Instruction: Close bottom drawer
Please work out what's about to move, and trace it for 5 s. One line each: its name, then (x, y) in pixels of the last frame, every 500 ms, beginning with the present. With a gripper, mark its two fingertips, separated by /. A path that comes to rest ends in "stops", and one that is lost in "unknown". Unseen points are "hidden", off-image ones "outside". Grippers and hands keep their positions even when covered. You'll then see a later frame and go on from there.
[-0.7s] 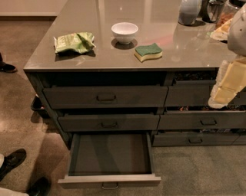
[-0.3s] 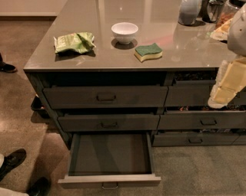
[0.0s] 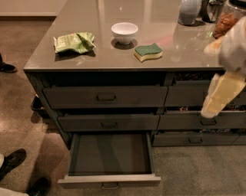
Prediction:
white robot gripper with yellow fingers: (205, 51)/(206, 115) (191, 87)/(190, 139) (181, 111)/(178, 156) (172, 128)/(169, 170) (162, 142)/(160, 180) (151, 158)/(152, 188) (143, 176)/(144, 188) (140, 183)/(141, 188) (139, 185)/(140, 188) (139, 184)/(140, 187) (138, 183)/(140, 186)

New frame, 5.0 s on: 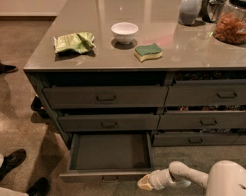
dark gray drawer with metal handle: (110, 155) (110, 153) (110, 151) (110, 148) (111, 144) (111, 138) (111, 134) (111, 132) stops
white robot gripper with yellow fingers: (138, 183)/(140, 186) (136, 180)/(138, 183) (134, 177)/(135, 180) (130, 172)/(131, 176) (132, 161)/(127, 180) (131, 151)/(124, 175) (130, 145)/(121, 171) (129, 143)/(120, 167) (129, 140)/(119, 164) stops

